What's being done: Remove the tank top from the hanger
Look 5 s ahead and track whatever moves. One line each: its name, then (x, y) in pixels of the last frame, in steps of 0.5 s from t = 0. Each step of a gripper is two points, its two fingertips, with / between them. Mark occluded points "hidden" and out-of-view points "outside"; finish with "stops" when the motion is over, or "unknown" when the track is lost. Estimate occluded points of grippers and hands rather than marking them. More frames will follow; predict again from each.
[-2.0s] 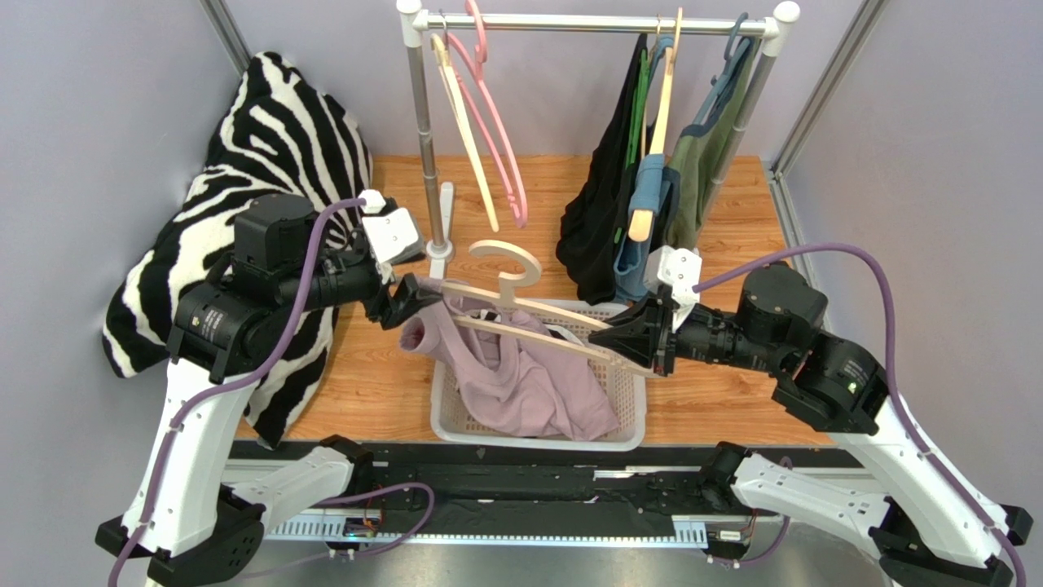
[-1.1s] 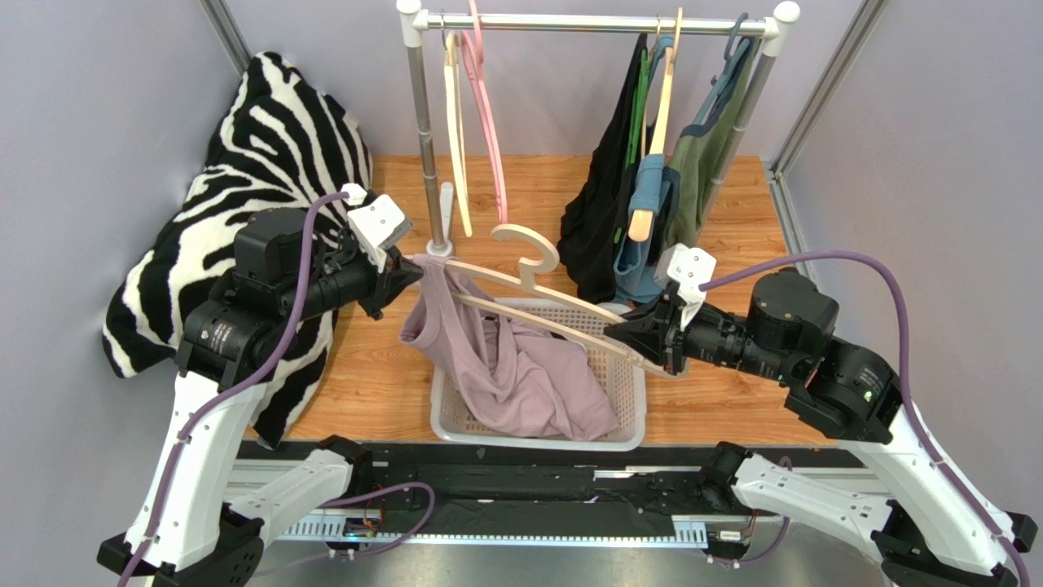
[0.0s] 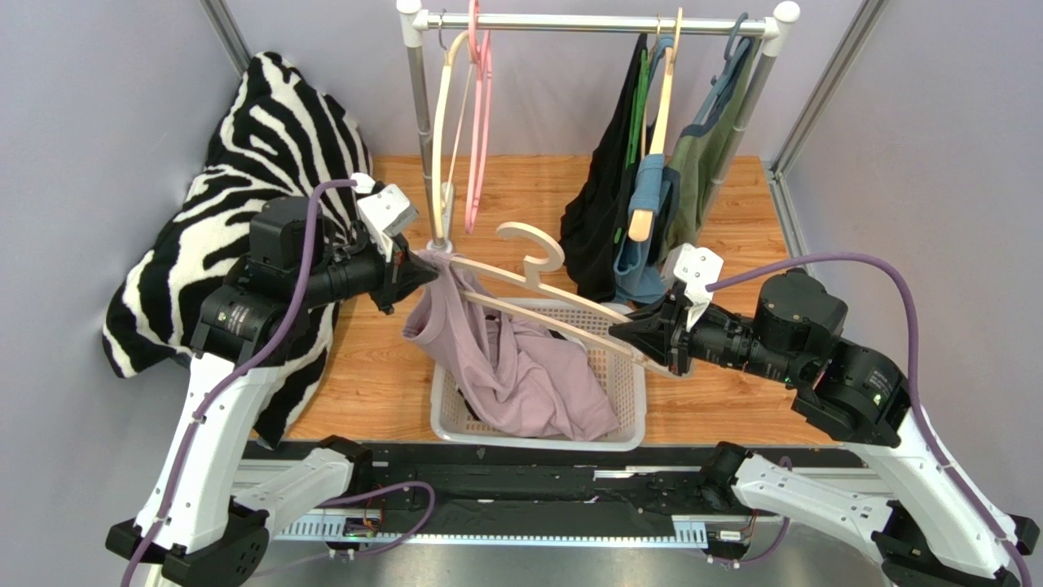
mauve tank top: (507, 364) (510, 364) (509, 364) (508, 364) (513, 359) (515, 345) (517, 351) (519, 376) (522, 381) stops
beige plastic hanger: (543, 297) (549, 299) (551, 300) (551, 300) (553, 302) (608, 301) (660, 267) (590, 191) (588, 139) (573, 125) (566, 107)
robot's left gripper: (436, 272)/(436, 272) (429, 273)/(443, 292) (448, 285)/(461, 306) (439, 275)/(454, 292) (451, 284)/(451, 284) (426, 248)/(426, 248) (473, 275)/(473, 275) (494, 332)/(494, 332) (490, 349)/(491, 350) (482, 326)/(493, 361) (473, 314)/(479, 361)
robot's right gripper: (610, 327)/(611, 327) (627, 333)/(627, 332) (622, 331)/(622, 330) (621, 332)/(622, 331) (621, 333)/(621, 332) (660, 347)/(661, 346) (726, 321)/(727, 320) (620, 231)/(620, 230) (613, 177)/(614, 177) (592, 163)/(592, 163) (584, 135)/(584, 135)

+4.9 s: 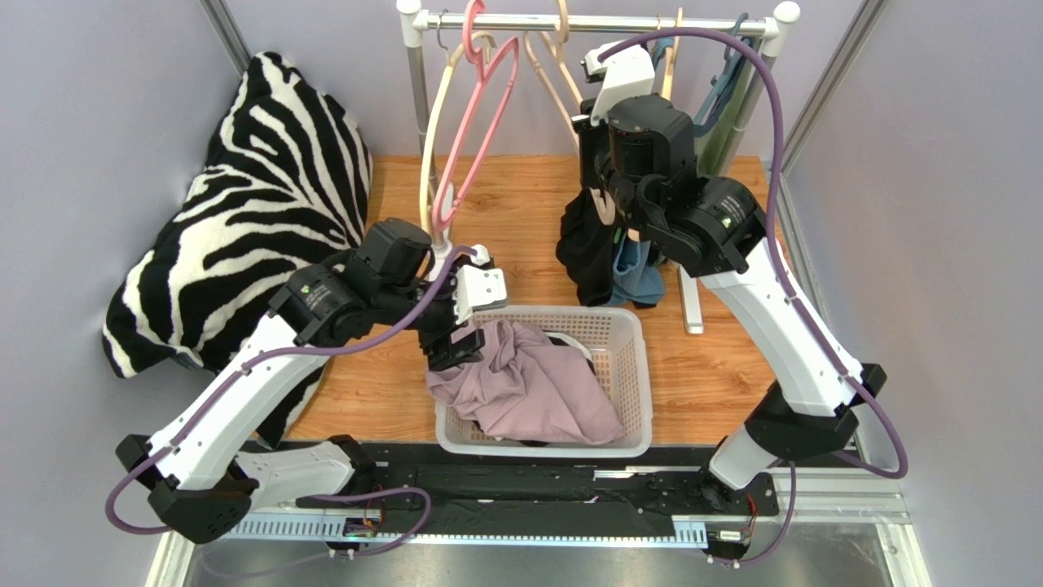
beige plastic hanger: (569, 108) (540, 105) (520, 108) stops
green hanger: hidden (639, 111) (639, 111) hidden (639, 111) hidden hidden (639, 117) (635, 119) (621, 119) (617, 124)
cream hanger with metal hook: (447, 122) (453, 122) (461, 122) (471, 121) (468, 118) (466, 117) (469, 119) (471, 122) (467, 124) (464, 124) (458, 124)
robot's left gripper: (475, 313)/(481, 359) (455, 316)/(461, 369) (454, 314)/(460, 370) (450, 308)/(458, 364) stops
robot's right gripper: (588, 137)/(589, 137) (564, 142)/(565, 142) (535, 142)/(541, 141) (559, 147)/(594, 139) (611, 145)/(648, 140) (595, 125)/(632, 120) (585, 162)/(620, 157) (614, 178)/(651, 174) (633, 195)/(649, 193) (641, 191)/(641, 191) (640, 175)/(640, 175)

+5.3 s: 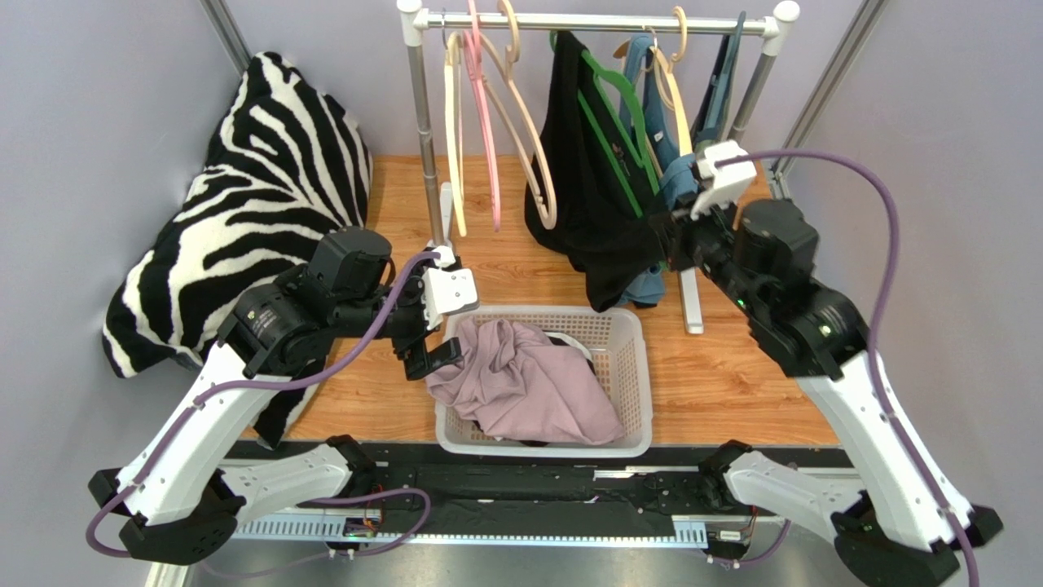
beige plastic hanger: (517, 114) (496, 117) (492, 117) (486, 117) stops
black tank top: (593, 189) (582, 219) (571, 238) (573, 234) (569, 229) (560, 261) (539, 340) (534, 364) (532, 379) stops
green hanger: (616, 127) (602, 157) (601, 172) (605, 153) (599, 128) (586, 149) (527, 240) (520, 276) (511, 311) stops
robot's left gripper: (450, 302)/(462, 359) (453, 302)/(465, 358) (453, 302)/(465, 358) (452, 301)/(465, 357) (451, 300)/(464, 355) (446, 297)/(461, 352) (410, 307)/(420, 370) (394, 290)/(405, 356) (418, 267)/(427, 341) (453, 283)/(454, 344) (451, 318)/(451, 318)
robot's right gripper: (653, 217)/(653, 217) (698, 277)/(698, 277) (719, 296)/(719, 296) (779, 288)/(779, 288) (793, 260)/(793, 260) (747, 260)/(747, 260) (636, 292)/(636, 292) (633, 316)/(633, 316) (625, 336)/(625, 336) (617, 338)/(617, 338) (610, 323)/(611, 321)

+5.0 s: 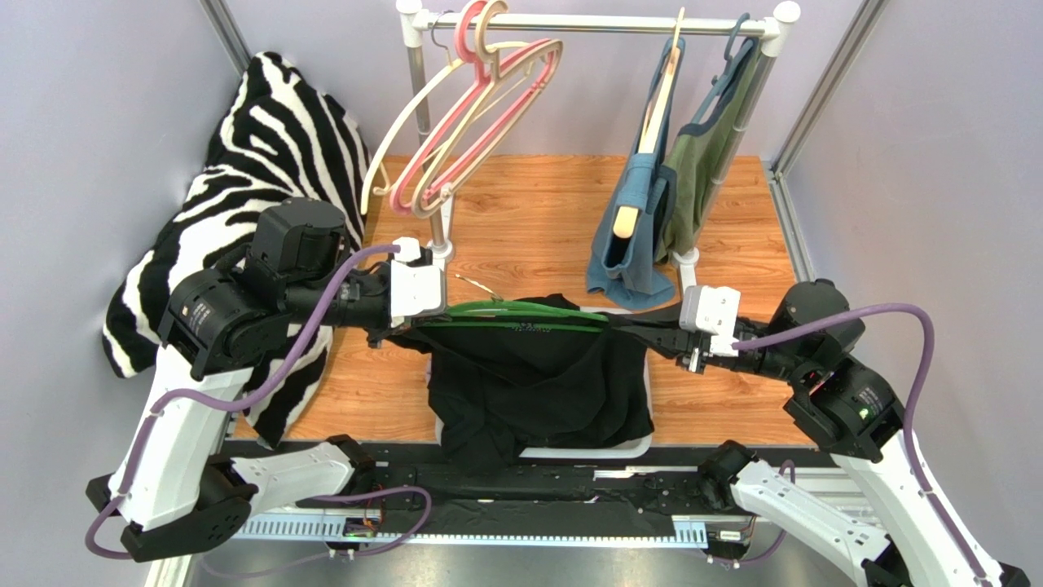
black tank top: (531, 385) (535, 378) (535, 378) (538, 377) (539, 376) (528, 382) (515, 388) (515, 388) (515, 388) (514, 384) (512, 373)
green hanger: (505, 316) (505, 305) (505, 305) (508, 305) (513, 313) (517, 320) (520, 320) (519, 323) (516, 326) (528, 320) (569, 306)
robot's left gripper: (451, 318)/(451, 318) (447, 312)/(447, 312) (447, 312)/(447, 312) (442, 312)/(442, 312) (433, 324)/(433, 324) (438, 320)/(438, 320) (451, 323)/(451, 323) (454, 327)/(454, 327) (456, 327)/(456, 327) (457, 296)/(458, 337) (444, 281)/(450, 306)
robot's right gripper: (610, 323)/(611, 321) (648, 341)/(673, 301) (621, 328)/(629, 316) (645, 311)/(645, 311) (691, 274)/(691, 274) (672, 331)/(708, 297) (620, 340)/(637, 295) (604, 325)/(605, 324) (605, 341)/(607, 329) (606, 336)/(606, 336) (651, 342)/(651, 342)

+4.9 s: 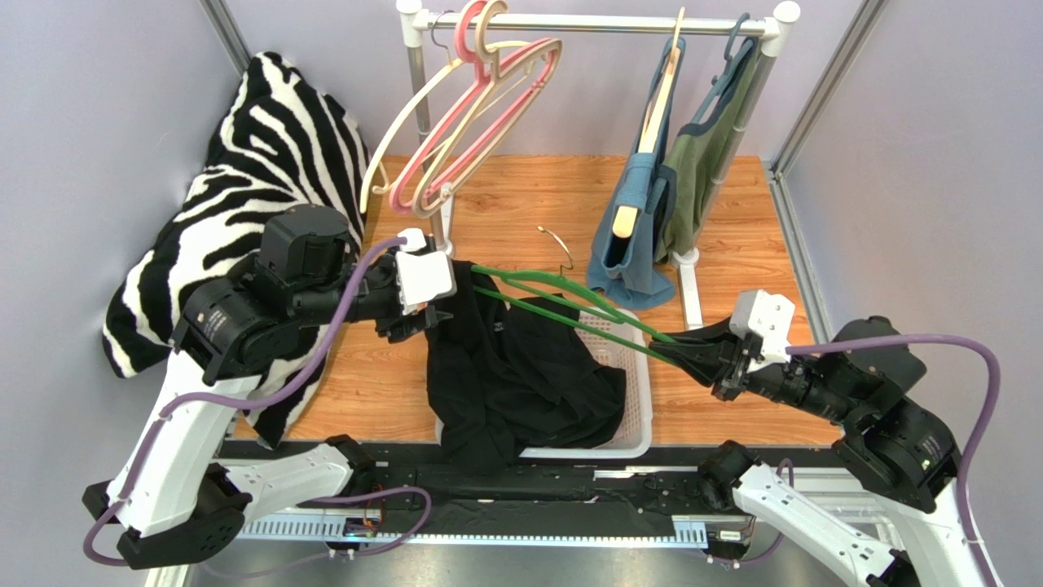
green hanger: (567, 305) (573, 309) (577, 310) (579, 310) (581, 311) (593, 318) (596, 321) (611, 326) (684, 326) (621, 230) (674, 217)
robot's left gripper: (444, 277)/(452, 317) (443, 281)/(443, 281) (445, 274)/(456, 308) (465, 288)/(465, 290) (443, 269)/(443, 269) (443, 302)/(462, 347) (458, 308)/(467, 327) (446, 281)/(446, 281) (452, 235)/(452, 235) (469, 321)/(469, 321) (503, 365)/(503, 365)
robot's right gripper: (648, 341)/(648, 341) (657, 348)/(657, 348) (661, 346)/(661, 346) (661, 348)/(661, 348) (663, 352)/(663, 352) (674, 357)/(674, 357) (673, 358)/(673, 358) (689, 364)/(689, 364) (763, 391)/(763, 391) (670, 263)/(670, 263) (724, 259)/(724, 259)

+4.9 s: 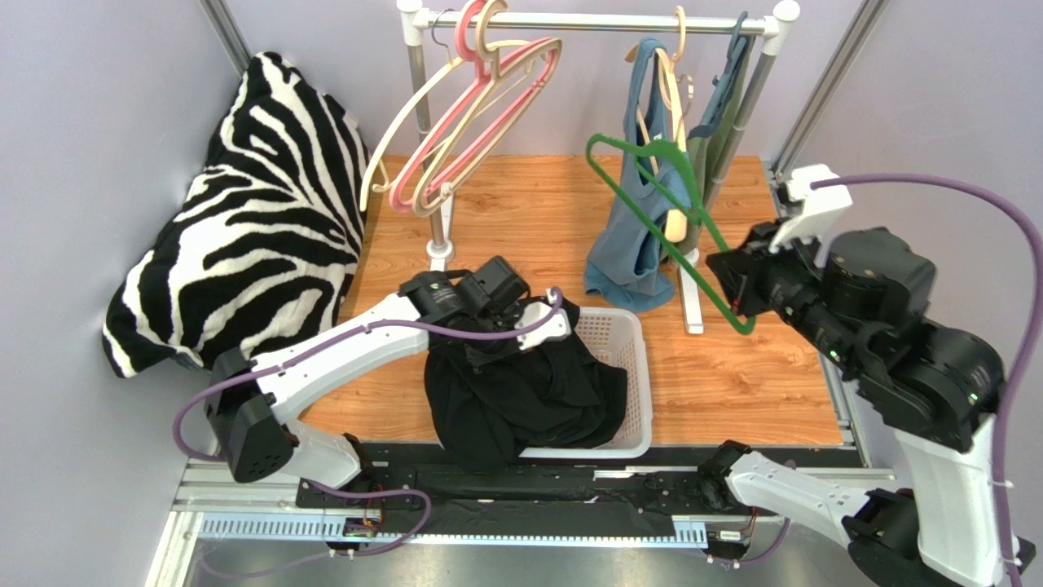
black tank top: (517, 383) (518, 383) (518, 383) (524, 383) (533, 383) (540, 381) stops
green hanger: (671, 218) (686, 212) (611, 172) (576, 134) (558, 120) (554, 118) (560, 122) (570, 128) (567, 186) (545, 253) (532, 269)
robot's left gripper: (496, 361)/(496, 361) (561, 340)/(560, 369) (513, 312)/(515, 367) (472, 335)/(478, 381) (492, 337)/(497, 378) (496, 336)/(502, 380) (492, 314)/(499, 362) (487, 313)/(495, 361) (480, 308)/(491, 354) (480, 302)/(492, 348) (473, 299)/(487, 344)
robot's right gripper: (712, 256)/(712, 256) (719, 247)/(719, 247) (639, 200)/(639, 200) (619, 164)/(619, 164) (589, 159)/(589, 159) (589, 154)/(589, 154) (582, 159)/(582, 159) (600, 174)/(600, 174) (614, 178)/(626, 176) (630, 195)/(656, 189) (557, 266)/(586, 248)

